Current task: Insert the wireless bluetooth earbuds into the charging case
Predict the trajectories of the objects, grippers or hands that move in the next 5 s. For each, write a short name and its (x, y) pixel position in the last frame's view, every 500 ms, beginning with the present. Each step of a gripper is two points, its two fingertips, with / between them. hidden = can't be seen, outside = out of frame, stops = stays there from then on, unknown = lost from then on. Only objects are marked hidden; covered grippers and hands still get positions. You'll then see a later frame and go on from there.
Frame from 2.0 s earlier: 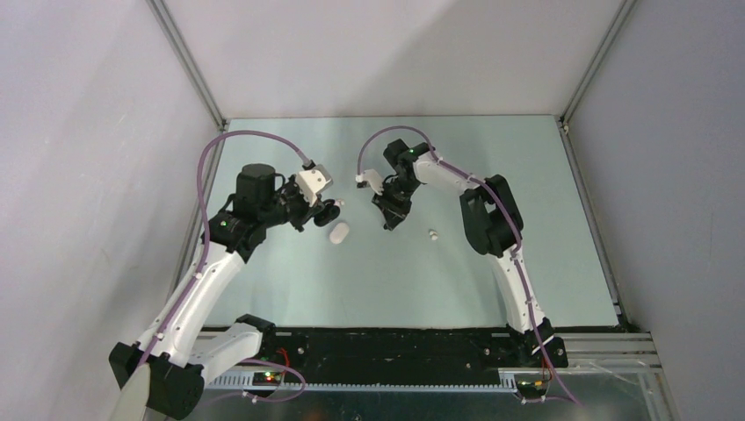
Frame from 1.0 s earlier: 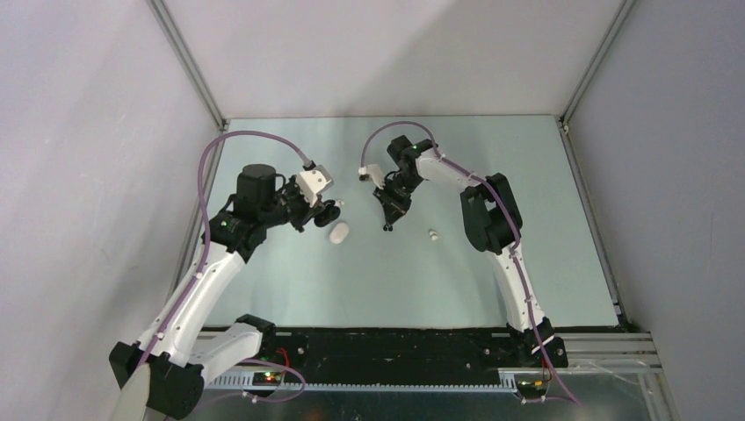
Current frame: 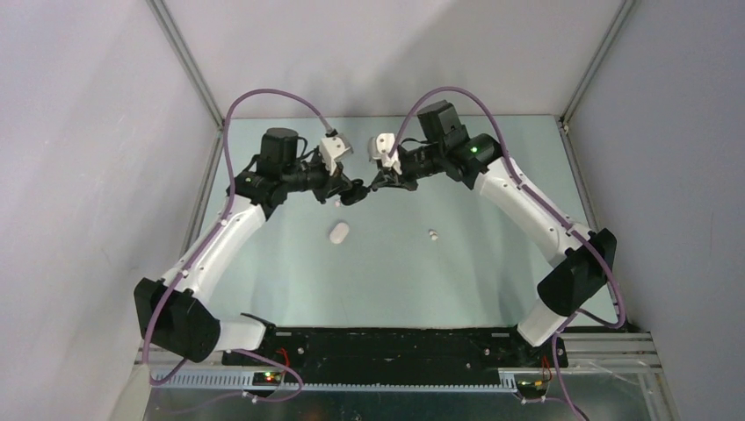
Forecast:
robot's left gripper: (352, 184)/(352, 184) (362, 188)/(362, 189) (365, 190)/(366, 191) (364, 189)/(364, 189) (364, 189)/(364, 189) (364, 189)/(364, 190) (361, 189)/(362, 190) (356, 184)/(356, 185) (359, 187)/(360, 188) (363, 189)/(364, 190) (368, 177)/(368, 178)
robot's right gripper: (372, 186)/(372, 186) (360, 191)/(360, 191) (358, 197)/(358, 197) (360, 199)/(360, 199) (357, 198)/(357, 198) (358, 201)/(358, 201) (356, 201)/(356, 201) (354, 196)/(353, 191) (367, 194)/(367, 185) (394, 187)/(398, 174) (375, 203)/(375, 193)

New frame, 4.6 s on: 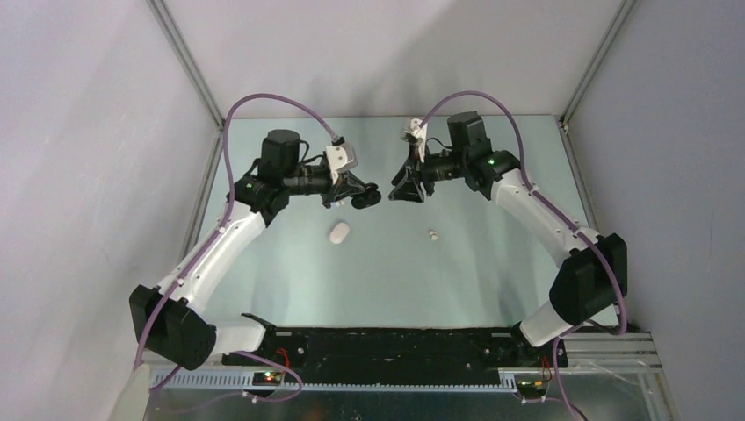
black charging case: (365, 197) (369, 181) (371, 172) (371, 169) (373, 165) (375, 161) (377, 169) (376, 182) stops
robot's left gripper: (365, 187)/(365, 187) (369, 172)/(369, 173) (368, 163)/(369, 164) (359, 150)/(369, 167) (367, 155)/(377, 178) (371, 157)/(379, 183) (352, 141)/(363, 162) (367, 158)/(375, 178) (371, 165)/(378, 187) (366, 156)/(375, 176) (365, 158)/(374, 178)
robot's right gripper: (389, 196)/(391, 184) (373, 198)/(373, 191) (373, 183)/(373, 178) (374, 181)/(374, 176) (376, 178)/(377, 174) (375, 171)/(377, 169) (380, 177)/(381, 173) (378, 193)/(378, 187) stops

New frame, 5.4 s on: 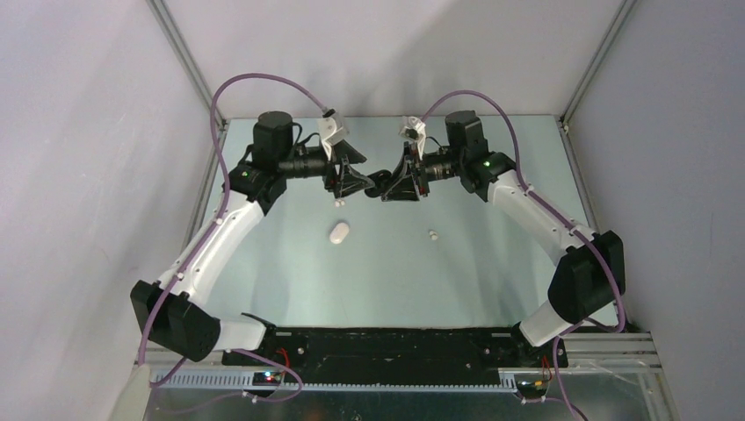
black charging case: (378, 184) (379, 181) (379, 176) (377, 172) (406, 179) (429, 194) (435, 203) stops
robot's left gripper: (367, 160)/(375, 182) (366, 163)/(373, 184) (368, 164)/(376, 189) (373, 169)/(378, 192) (345, 150)/(362, 172) (308, 180)/(330, 200) (308, 196)/(331, 214) (303, 196)/(332, 211) (301, 205)/(329, 220) (317, 213)/(337, 222) (332, 231)/(345, 237)
robot's right gripper: (381, 197)/(381, 191) (382, 198)/(382, 191) (383, 194)/(383, 187) (380, 181)/(381, 177) (399, 183)/(402, 180) (424, 199)/(428, 200) (435, 209)/(441, 211) (449, 199)/(476, 198) (432, 211)/(454, 197) (429, 203)/(450, 186) (431, 183)/(449, 172)

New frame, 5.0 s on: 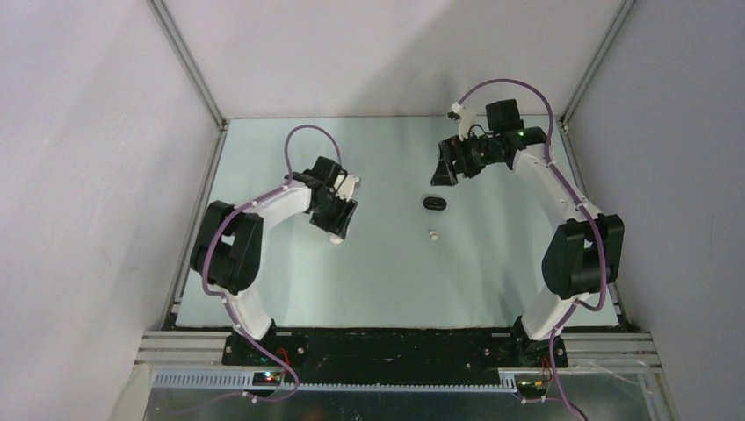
white charging case: (339, 233) (342, 235) hidden (352, 236) (352, 236) (352, 236) (352, 236) (352, 235) (361, 223) (373, 180) (376, 144)
robot's left gripper: (331, 231)/(345, 237) (336, 234)/(349, 242) (351, 250)/(363, 258) (369, 230)/(380, 240) (311, 198)/(327, 199) (294, 205)/(311, 202) (289, 209)/(307, 204) (289, 209)/(306, 203) (290, 208)/(306, 202) (322, 169)/(334, 170) (352, 140)/(361, 146)
robot's right gripper: (432, 182)/(451, 172) (427, 184)/(445, 174) (427, 186)/(445, 178) (427, 187)/(445, 179) (392, 209)/(403, 196) (358, 244)/(372, 228) (346, 241)/(360, 229) (352, 242)/(362, 233) (356, 239)/(362, 230) (381, 173)/(388, 161) (379, 155)/(386, 141)

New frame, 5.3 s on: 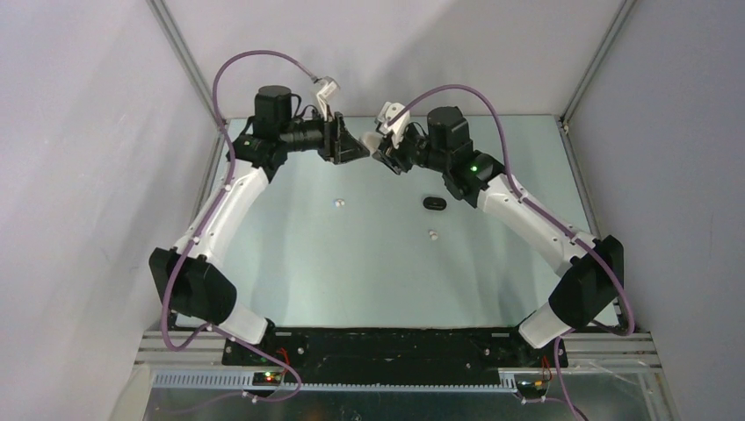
white charging case: (372, 143) (371, 147) (369, 151) (366, 156) stops
robot's right gripper: (374, 154)/(381, 140) (372, 159)/(379, 145) (372, 160)/(380, 146) (398, 159)/(408, 134) (377, 178)/(379, 157) (365, 164)/(368, 149) (368, 151)/(372, 139) (369, 146)/(371, 139) (368, 147)/(372, 138) (368, 150)/(372, 139) (370, 152)/(372, 145)

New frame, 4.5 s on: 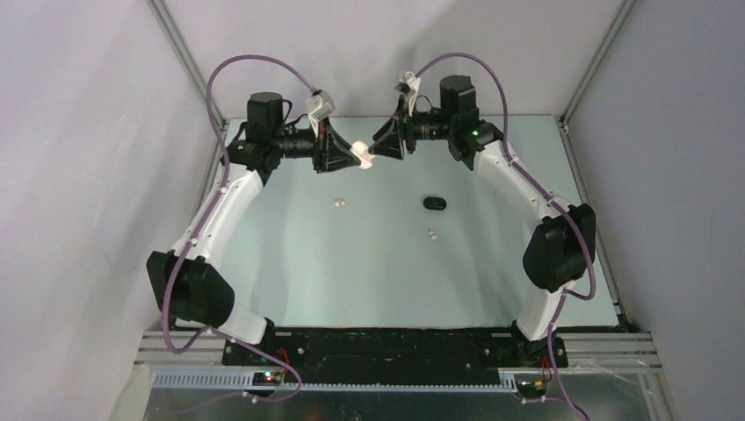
white charging case: (362, 155) (362, 152) (366, 155) (371, 158) (371, 170) (370, 171) (368, 172) (368, 171) (366, 169) (361, 165) (356, 164)
robot's right gripper: (368, 150)/(372, 139) (370, 152)/(371, 146) (368, 150)/(368, 150) (377, 149)/(377, 149) (375, 157)/(375, 157) (373, 157)/(373, 157) (369, 157)/(369, 157) (370, 157)/(370, 157) (375, 157)/(375, 145) (416, 154)/(421, 145) (441, 207)/(445, 207)

